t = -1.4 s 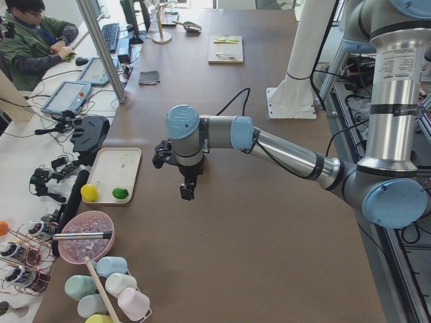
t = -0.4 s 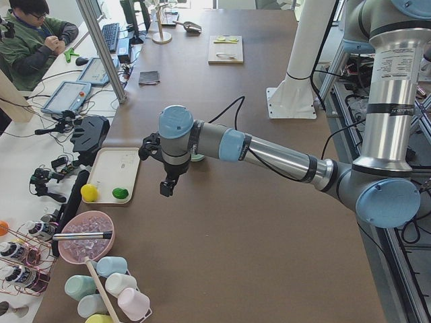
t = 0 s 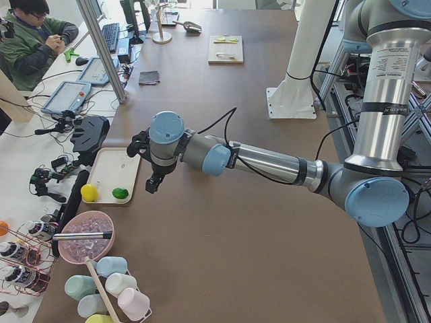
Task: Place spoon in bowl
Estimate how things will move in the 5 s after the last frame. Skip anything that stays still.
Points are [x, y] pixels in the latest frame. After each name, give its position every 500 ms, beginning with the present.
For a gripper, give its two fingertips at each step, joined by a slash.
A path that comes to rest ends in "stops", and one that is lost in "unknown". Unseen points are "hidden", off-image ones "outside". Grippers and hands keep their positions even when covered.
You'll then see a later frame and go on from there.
robot's left gripper: [156, 190]/[170, 170] [164, 171]/[176, 154] [177, 164]/[185, 148] [185, 169]/[191, 154] [190, 165]/[193, 159] [191, 142]/[191, 142] [200, 113]/[201, 112] [210, 109]/[210, 108] [208, 108]/[210, 104] [183, 113]/[190, 101] [158, 151]/[171, 137]
robot's right gripper: outside [220, 0]/outside [220, 1]/outside [221, 1]/outside [221, 1]/outside [221, 1]/outside [221, 1]/outside [222, 1]/outside [221, 1]/outside [219, 5]/[219, 1] [217, 20]/[219, 15]

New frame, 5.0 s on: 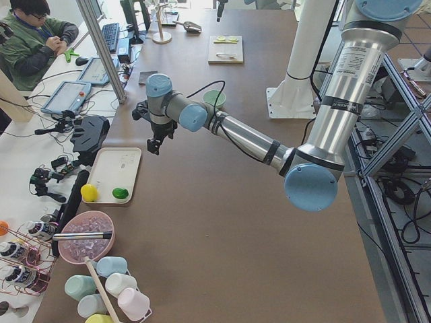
white spoon: [226, 55] [226, 55] [226, 55] [226, 55] [226, 55] [227, 55] [224, 61] [220, 73] [215, 86] [213, 94] [212, 96]
robot's left gripper: [158, 153]/[171, 139] [157, 166]/[171, 151] [157, 167]/[170, 152] [156, 167]/[170, 152] [157, 167]/[170, 151] [157, 167]/[170, 152] [157, 167]/[170, 152] [157, 167]/[170, 152] [159, 170]/[172, 154] stops
robot's right gripper: [217, 21]/[219, 16] [220, 42]/[223, 36] [224, 53]/[226, 47] [222, 58]/[223, 54] [221, 57]/[223, 53] [222, 55]/[222, 55] [220, 55]/[220, 54] [213, 65]/[214, 64] [204, 82]/[205, 81] [207, 88]/[207, 88] [205, 87]/[211, 84]

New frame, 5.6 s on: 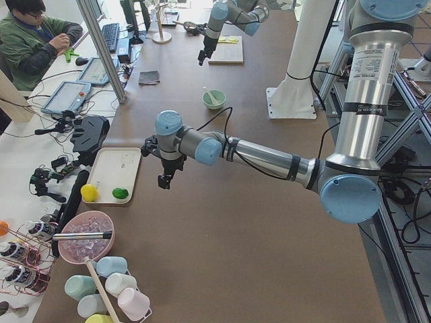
robot's left gripper: [167, 187]/[179, 170] [171, 210]/[183, 191] [177, 229]/[190, 206] [183, 234]/[196, 211] stops
robot's right gripper: [201, 66]/[209, 59] [199, 43]/[203, 35] [205, 18]/[205, 10] [218, 1]/outside outside outside outside stops

